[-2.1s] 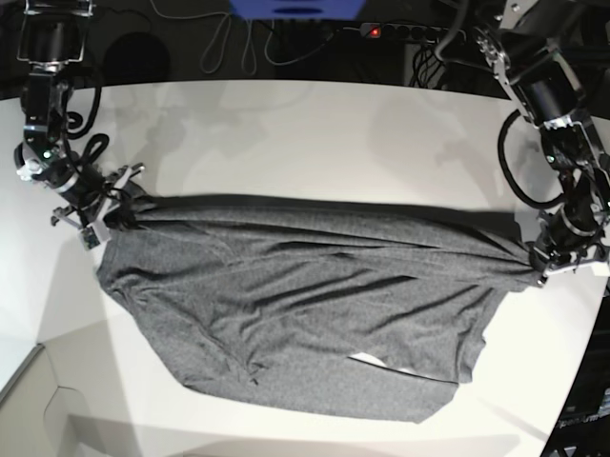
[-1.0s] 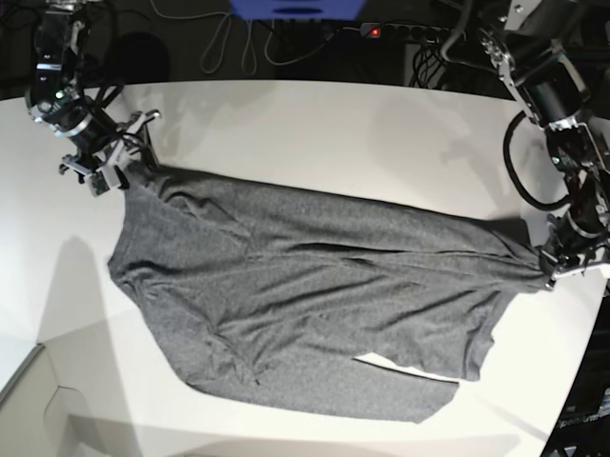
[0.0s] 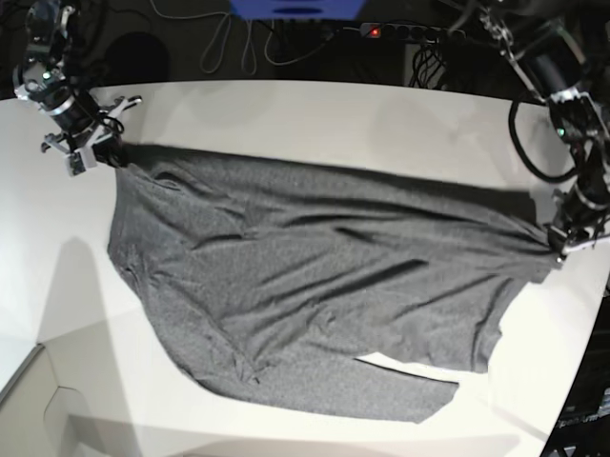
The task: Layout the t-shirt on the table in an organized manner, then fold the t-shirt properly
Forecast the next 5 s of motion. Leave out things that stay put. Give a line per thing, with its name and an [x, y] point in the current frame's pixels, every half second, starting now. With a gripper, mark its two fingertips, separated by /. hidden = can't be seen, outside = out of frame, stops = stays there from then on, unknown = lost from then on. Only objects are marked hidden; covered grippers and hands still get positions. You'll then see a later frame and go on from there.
grey long-sleeved t-shirt: [307, 272] [314, 252] [316, 232] [315, 226] stops
robot's left gripper: [558, 250]/[557, 252] [559, 195]/[559, 198] [574, 162]/[573, 164] [571, 153]/[570, 156] [573, 144]/[570, 156] [596, 147]/[594, 160] outside [553, 303]/[532, 317] [529, 302]/[507, 312] [528, 296]/[506, 306] [519, 295]/[517, 296]
robot's right gripper: [124, 161]/[120, 162] [113, 137]/[110, 139] [116, 115]/[113, 116] [117, 109]/[113, 111] [120, 102]/[109, 107] [94, 112]/[68, 121] [78, 153]/[52, 159] [83, 155]/[56, 161] [83, 155]/[56, 161] [79, 185]/[52, 190] [87, 204]/[60, 210]

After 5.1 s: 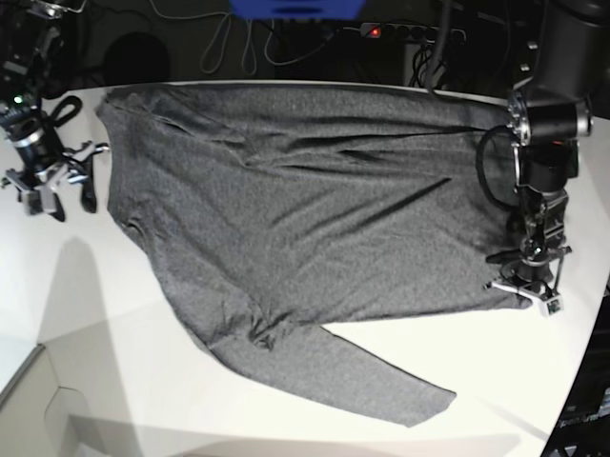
grey long-sleeved t-shirt: [314, 222] [316, 225] [316, 225] [316, 225] [317, 224] [319, 213] [315, 201] [309, 190] stops
robot's left gripper: [518, 297]/[517, 297] [517, 331]/[516, 331] [519, 326]/[517, 326] [519, 321]/[518, 321] [527, 324]/[525, 325] [545, 310]/[543, 310] [557, 277]/[556, 278] [574, 224]/[572, 225] [564, 186]/[562, 187] [562, 181]/[560, 182] [574, 164]/[560, 173]
robot's right gripper: [97, 208]/[69, 216] [164, 305]/[134, 313] [196, 293]/[170, 296] [180, 290]/[178, 290] [159, 298]/[157, 299] [154, 259]/[153, 260] [177, 194]/[175, 195] [138, 159]/[136, 159] [158, 137]/[156, 138] [175, 115]/[173, 116] [159, 115]/[134, 125]

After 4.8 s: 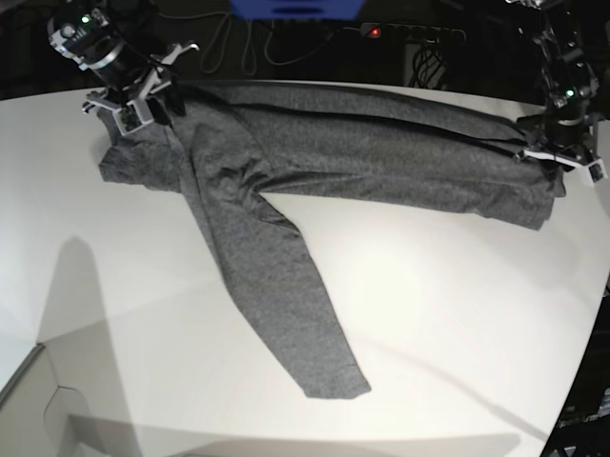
grey long-sleeved t-shirt: [309, 187] [309, 187] [309, 187] [309, 187] [312, 181] [318, 166] [323, 158] stops
robot's left gripper: [563, 172]/[548, 179] [573, 157]/[559, 165] [581, 159]/[567, 167] [578, 158]/[565, 167] [584, 170]/[570, 179] [595, 187]/[581, 196] outside/[601, 198] outside outside [498, 261]/[464, 270] [347, 225]/[309, 215]
robot's right gripper: [182, 111]/[168, 117] [140, 150]/[114, 158] [236, 277]/[206, 292] [231, 297]/[205, 300] [255, 284]/[249, 286] [301, 291]/[299, 292] [398, 199]/[396, 201] [426, 169]/[425, 170] [455, 141]/[434, 165] [238, 214]/[210, 227] [182, 215]/[154, 222]

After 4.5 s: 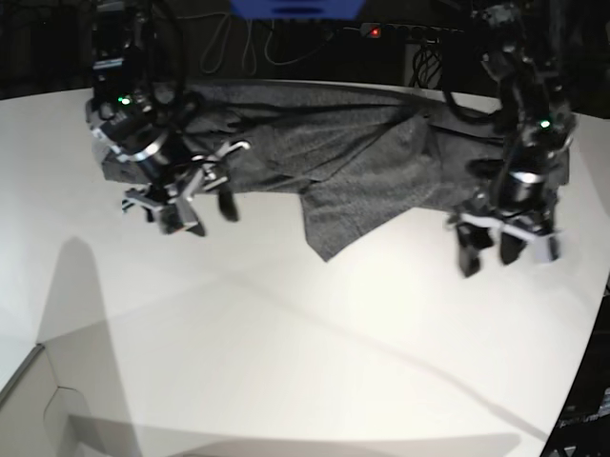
robot's left gripper: [498, 261]/[464, 270] [347, 225]/[309, 215] [325, 224]/[290, 213] [311, 216]/[308, 215] [425, 262]/[423, 263] [567, 211]/[565, 212] [557, 186]/[556, 187] [571, 181]/[562, 186] [595, 166]/[571, 181] [572, 192]/[539, 202] [563, 185]/[532, 198]
robot's right gripper: [238, 214]/[210, 227] [182, 215]/[154, 222] [183, 209]/[155, 217] stops

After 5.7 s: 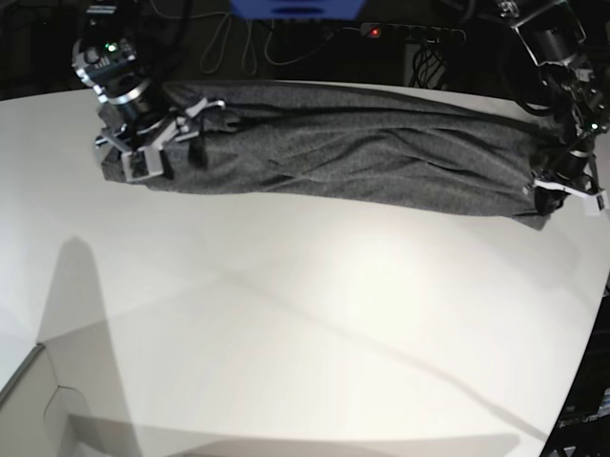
grey long-sleeved t-shirt: [328, 150] [328, 150] [334, 151] [341, 151] [339, 152] [337, 152] [335, 152] [335, 153] [335, 153] [332, 152] [328, 152]
robot's left gripper: [542, 202]/[535, 206] [535, 207]/[532, 209] [569, 196]/[565, 197] [579, 200]/[575, 201] [574, 193]/[571, 194] [565, 184]/[559, 187] [593, 174]/[564, 185] [565, 172]/[538, 182] [562, 170]/[543, 181] [545, 176]/[542, 177] [543, 180]/[539, 181]
robot's right gripper: [205, 167]/[176, 175] [240, 125]/[213, 133] [244, 141]/[218, 148] [244, 143]/[218, 150] [244, 141]/[219, 148] [244, 139]/[219, 146] [244, 139]/[218, 146] [252, 137]/[226, 145] [247, 143]/[221, 152] stops

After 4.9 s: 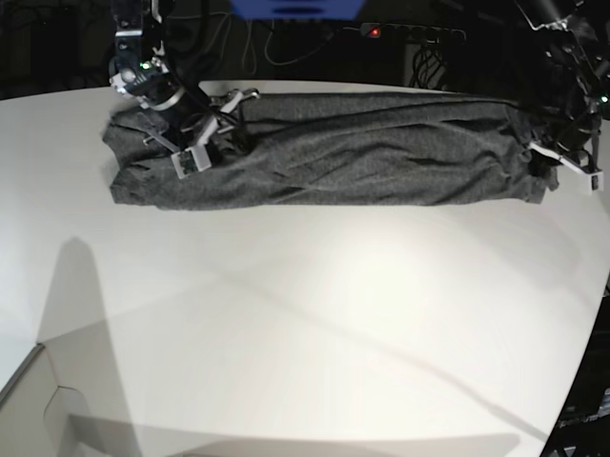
grey long-sleeved t-shirt: [327, 151] [332, 153] [345, 165] [357, 174] stops
robot's left gripper: [537, 172]/[533, 173] [554, 195]/[549, 196] [571, 222]/[567, 224] [578, 235]/[574, 237] [571, 216]/[568, 217] [570, 220]/[566, 221] [566, 214]/[560, 215] [576, 211]/[551, 214] [572, 211]/[548, 216] [545, 220]/[539, 221] [544, 222]/[540, 223]
robot's right gripper: [248, 146]/[222, 155] [249, 145]/[223, 155] [249, 175]/[224, 184] [249, 170]/[224, 179] [249, 155]/[223, 164] [248, 155]/[223, 164] [239, 155]/[214, 165] [246, 151]/[222, 162] [241, 153]/[217, 165] [241, 160]/[216, 172] [241, 163]/[216, 175]

